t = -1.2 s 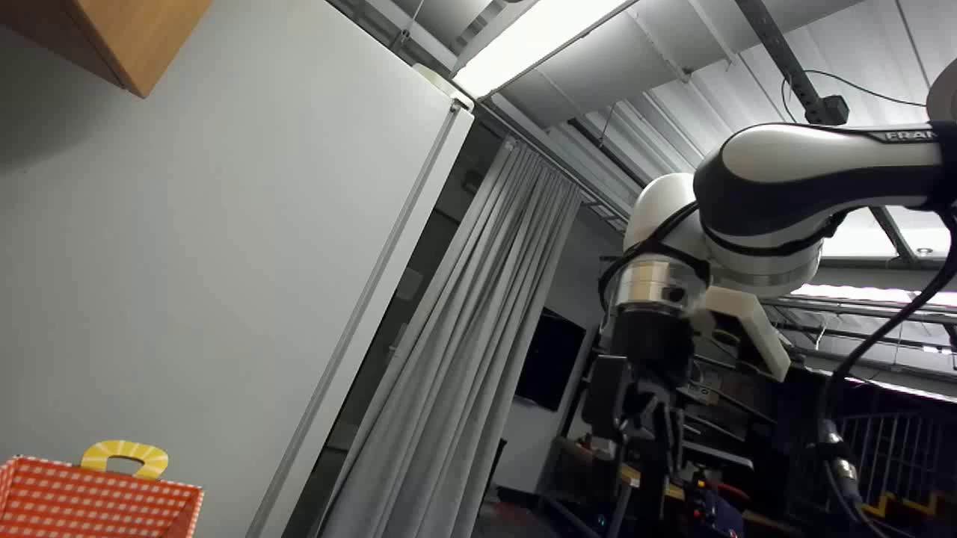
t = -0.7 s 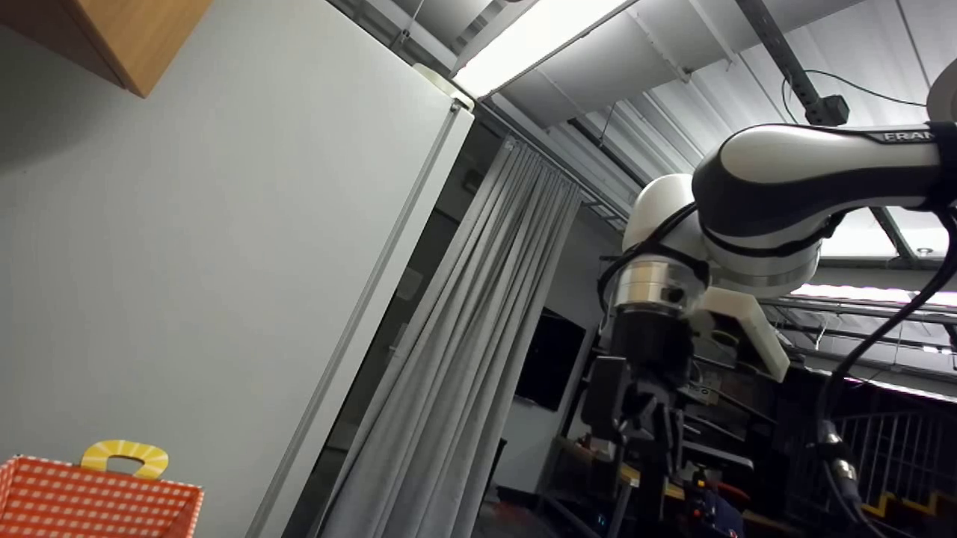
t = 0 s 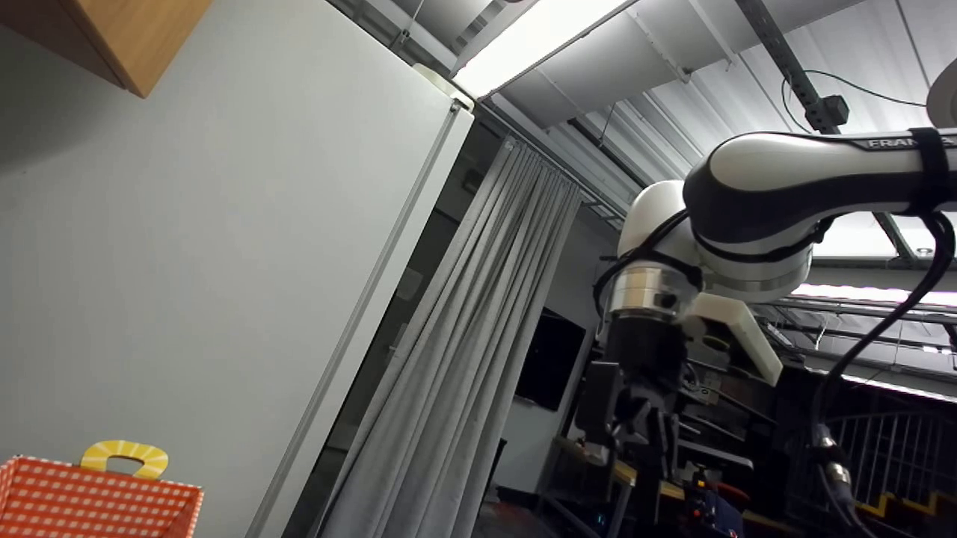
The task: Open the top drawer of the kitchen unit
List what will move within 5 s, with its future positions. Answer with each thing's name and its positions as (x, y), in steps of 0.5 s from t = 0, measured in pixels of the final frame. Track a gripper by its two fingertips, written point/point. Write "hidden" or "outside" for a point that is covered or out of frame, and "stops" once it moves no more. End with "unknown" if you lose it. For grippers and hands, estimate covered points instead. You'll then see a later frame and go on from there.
gripper: (642, 518)/(597, 499) outside/(541, 527) outside outside outside outside outside outside outside outside outside

